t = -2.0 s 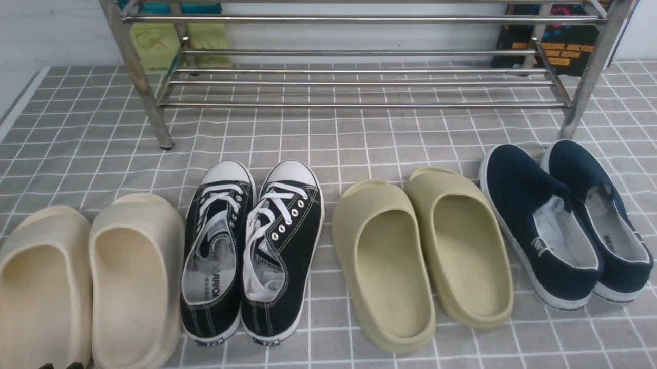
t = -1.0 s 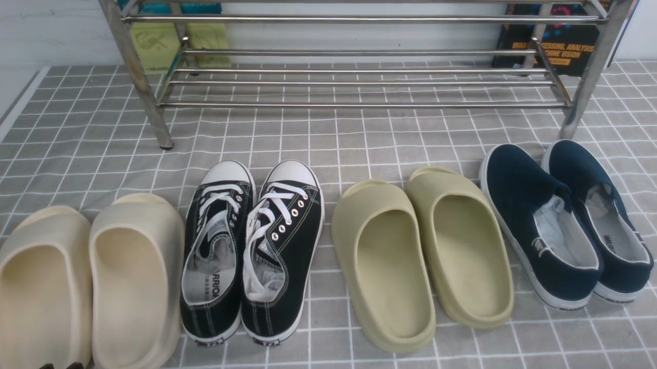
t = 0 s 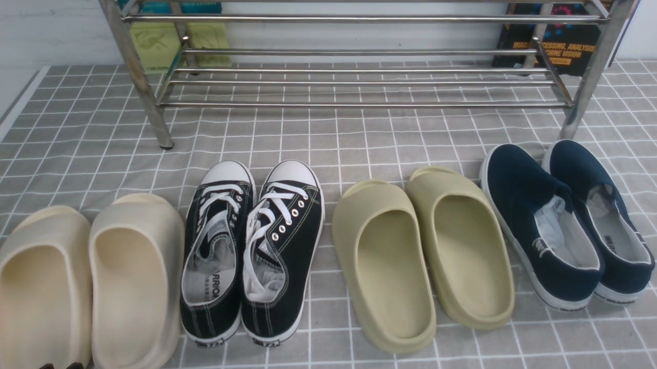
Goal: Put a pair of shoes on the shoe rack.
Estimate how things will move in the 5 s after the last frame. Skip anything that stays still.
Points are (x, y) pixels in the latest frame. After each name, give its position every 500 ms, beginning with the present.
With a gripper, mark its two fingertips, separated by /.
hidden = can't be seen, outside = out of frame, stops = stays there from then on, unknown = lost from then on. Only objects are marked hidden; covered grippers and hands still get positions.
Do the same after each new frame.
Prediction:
navy slip-on shoe: (540, 225) (540, 225) (540, 225) (540, 225) (549, 219) (486, 125) (467, 98) (449, 72) stops
navy slip-on shoe: (598, 220) (598, 220) (598, 220) (598, 220) (598, 220) (598, 220) (598, 220) (598, 220) (598, 220) (601, 212) (600, 161)
right gripper: outside outside (628, 199)/(655, 206) (523, 254)/(549, 252) (539, 238)/(548, 236) (486, 144)/(496, 140) (463, 100)/(480, 97) (440, 57)/(465, 53) (589, 76)/(618, 71) (584, 249)/(615, 244) (594, 203)/(603, 200)

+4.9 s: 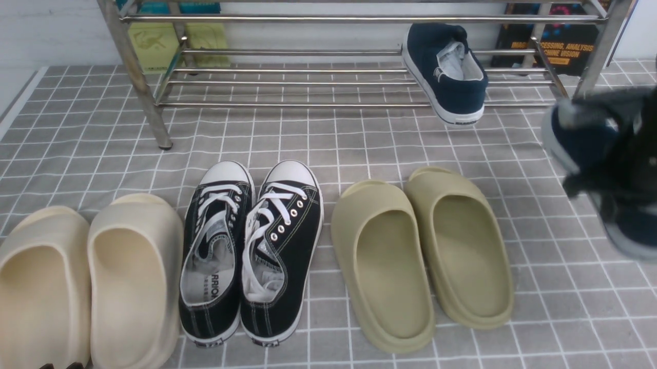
navy slip-on shoe: (613, 176) (548, 102) (517, 69) (510, 64) (507, 62) (504, 61) (495, 57) (497, 60) (497, 62) (510, 63) (507, 65)
right gripper: (608, 220)/(617, 217) (540, 133)/(549, 130) (508, 91)/(516, 88) (499, 80)/(508, 77) (498, 83)/(507, 80) (497, 85)/(506, 83) (492, 80)/(501, 78) (499, 77)/(507, 75) (492, 75)/(501, 73) (506, 84)/(515, 81) (501, 87)/(521, 84)

